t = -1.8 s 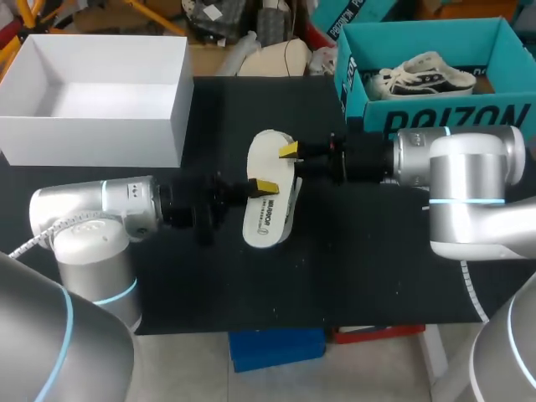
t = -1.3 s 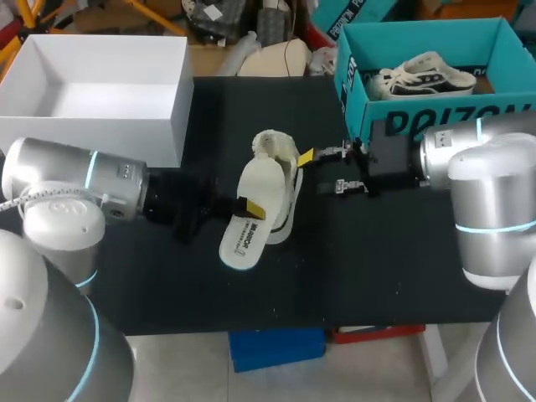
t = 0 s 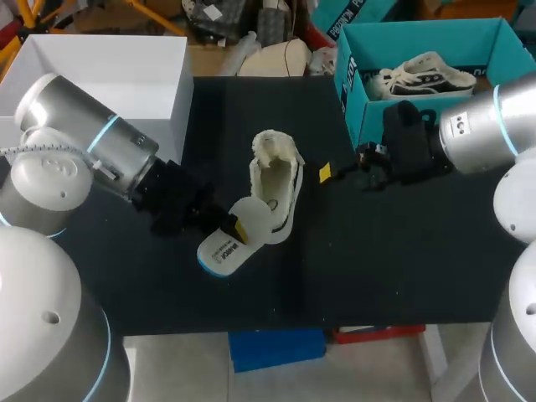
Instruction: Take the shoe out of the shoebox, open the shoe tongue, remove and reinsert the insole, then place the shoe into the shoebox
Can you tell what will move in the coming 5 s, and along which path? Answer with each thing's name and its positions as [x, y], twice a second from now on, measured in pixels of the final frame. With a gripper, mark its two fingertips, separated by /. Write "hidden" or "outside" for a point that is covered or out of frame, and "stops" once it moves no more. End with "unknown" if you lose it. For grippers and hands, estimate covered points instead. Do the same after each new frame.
white insole: [237, 236] [245, 227] [254, 218] [260, 212] [267, 206] [269, 202] [271, 197] [273, 193] stops
robot's left gripper: [246, 241]/[243, 244] [249, 237]/[246, 239] [259, 227]/[257, 228] [271, 209]/[268, 211] [284, 200]/[266, 213] [268, 214]/[252, 226] [254, 224]/[252, 226] [265, 206]/[262, 208] [272, 206]/[269, 207] [277, 214]/[268, 217] [294, 185]/[258, 199]

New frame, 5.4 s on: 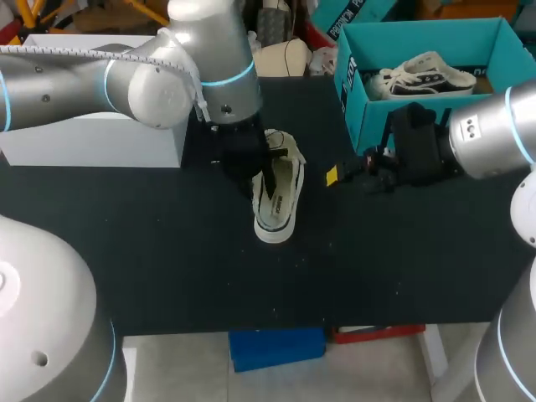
robot's left gripper: [271, 197]/[254, 199] [266, 215]/[266, 215] [277, 215]/[277, 215] [272, 143]/[272, 143] [265, 111]/[265, 111] [291, 128]/[291, 128] [276, 166]/[276, 166] [291, 140]/[291, 140] [270, 153]/[270, 153] [275, 170]/[275, 170] [267, 152]/[248, 154]

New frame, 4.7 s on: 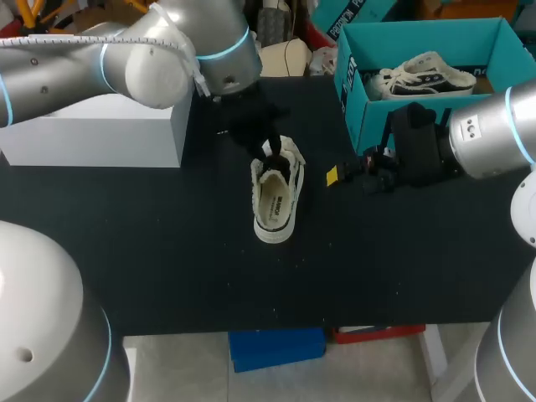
white insole: [276, 190] [276, 190] [276, 190] [276, 190] [276, 189] [287, 163] [259, 94] hidden hidden hidden hidden
white and black sneaker: [277, 188] [277, 188] [277, 188] [277, 187] [277, 187] [286, 157] [256, 89] [182, 78] [134, 70] [112, 64] [84, 68]
robot's left gripper: [276, 159]/[268, 161] [263, 159]/[245, 160] [257, 181]/[240, 181] [261, 197]/[245, 197] [260, 192]/[259, 192] [270, 162]/[269, 162] [241, 101]/[239, 102] [149, 83]/[149, 84] [132, 90]/[131, 92] [108, 78]/[108, 80] [87, 84]/[86, 86]

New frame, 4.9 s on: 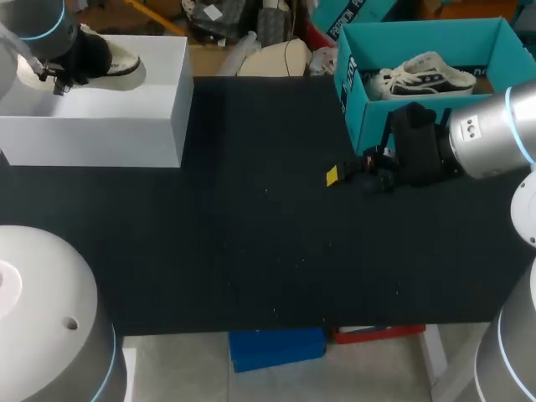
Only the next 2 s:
white and black sneaker: [81, 61] [93, 95] [101, 118] stops
robot's left gripper: [85, 79]/[85, 80] [95, 111]/[95, 112] [101, 113]/[98, 123] [104, 85]/[93, 111] [116, 87]/[116, 117]

